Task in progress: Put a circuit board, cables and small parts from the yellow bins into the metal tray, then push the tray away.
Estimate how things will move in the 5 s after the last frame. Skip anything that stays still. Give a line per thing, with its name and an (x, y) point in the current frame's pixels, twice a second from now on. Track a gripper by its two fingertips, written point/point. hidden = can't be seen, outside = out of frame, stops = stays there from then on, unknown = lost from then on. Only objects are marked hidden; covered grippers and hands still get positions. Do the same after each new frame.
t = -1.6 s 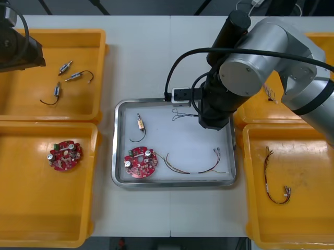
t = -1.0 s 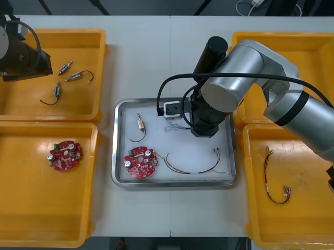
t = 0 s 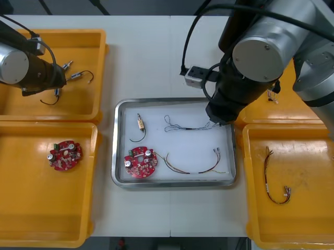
blue cylindrical part with black wire: (55, 93) (55, 93) (55, 93) (54, 93) (51, 90) (44, 79) (38, 69) (44, 69) (67, 75) (100, 87) (130, 103)
robot's left gripper: (66, 83)/(51, 85) (66, 85)/(51, 85) (65, 89)/(50, 89) (64, 93)/(50, 94) (61, 92)/(56, 93) (62, 82)/(57, 83) (46, 69)/(41, 69) (54, 68)/(48, 69) (69, 73)/(63, 75) (113, 85)/(107, 89) (136, 100)/(131, 103)
robot's right gripper: (214, 120)/(223, 105) (253, 114)/(269, 105) (300, 120)/(321, 120) (321, 131)/outside (320, 137)/outside (320, 140)/outside stops

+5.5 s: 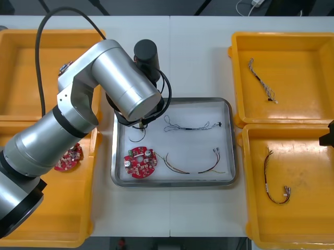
blue cylindrical part with black wire: (142, 117) (148, 127) (152, 130) stops
robot's left gripper: (148, 113)/(143, 116) (153, 126)/(148, 128) (158, 128)/(152, 129) (162, 124)/(148, 129) (161, 117)/(144, 123) (126, 90)/(107, 92) (71, 76)/(50, 79) (25, 94)/(4, 98) (8, 117)/outside (3, 126)/outside (0, 133)/outside
robot's right gripper: (320, 142)/outside (320, 142)/outside (320, 142)/outside (320, 142)/outside (320, 142)/outside (320, 142)/outside (320, 142)/outside (320, 148)/outside (282, 148)/(300, 144) (243, 154)/(257, 143) (212, 167)/(219, 149)

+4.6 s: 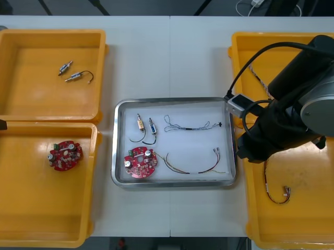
gray wire bundle with black connector: (192, 126) (192, 126) (192, 126) (192, 126) (193, 127) (188, 118) (183, 103) (185, 86) (188, 69) (189, 53) (186, 43)
blue cylindrical part with black wire: (152, 130) (152, 130) (152, 130) (153, 130) (153, 130) (149, 122) (146, 108) (148, 91) (152, 72) (154, 55) (152, 44)
metal tray: (174, 142) (174, 142) (174, 142) (174, 143) (174, 143) (170, 134) (167, 118) (169, 100) (172, 81) (172, 64) (169, 52)
red circuit board: (140, 162) (140, 162) (140, 162) (140, 162) (140, 162) (137, 153) (134, 138) (137, 119) (141, 99) (142, 81) (140, 68)
yellow cylindrical part with black wire: (140, 127) (140, 127) (140, 127) (140, 126) (141, 126) (137, 119) (134, 105) (136, 88) (141, 69) (143, 52) (141, 41)
multicolored wire harness: (191, 165) (191, 165) (191, 165) (191, 165) (191, 166) (186, 156) (183, 139) (185, 120) (187, 101) (187, 83) (183, 72)
robot's left gripper: (3, 127)/outside (0, 133)/outside (2, 135)/outside (4, 137)/outside stops
robot's right gripper: (237, 155)/(249, 144) (206, 170)/(212, 152) (185, 189)/(188, 170) (180, 194)/(181, 176) (179, 188)/(180, 183) (176, 177)/(176, 172) (173, 158)/(172, 153) (174, 137)/(174, 133) (177, 117)/(177, 113) (177, 98)/(177, 94) (171, 84)/(171, 80)

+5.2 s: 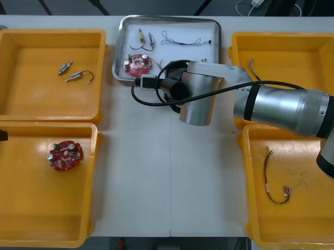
robot's right gripper: (168, 83)/(169, 79) (171, 88)/(173, 73) (174, 89)/(176, 74) (171, 96)/(173, 79) (179, 104)/(190, 88) (212, 107)/(228, 98) (254, 110)/(273, 106) (294, 135)/(315, 136) (309, 144)/(329, 144) (307, 142)/(327, 142) (307, 142)/(326, 142)

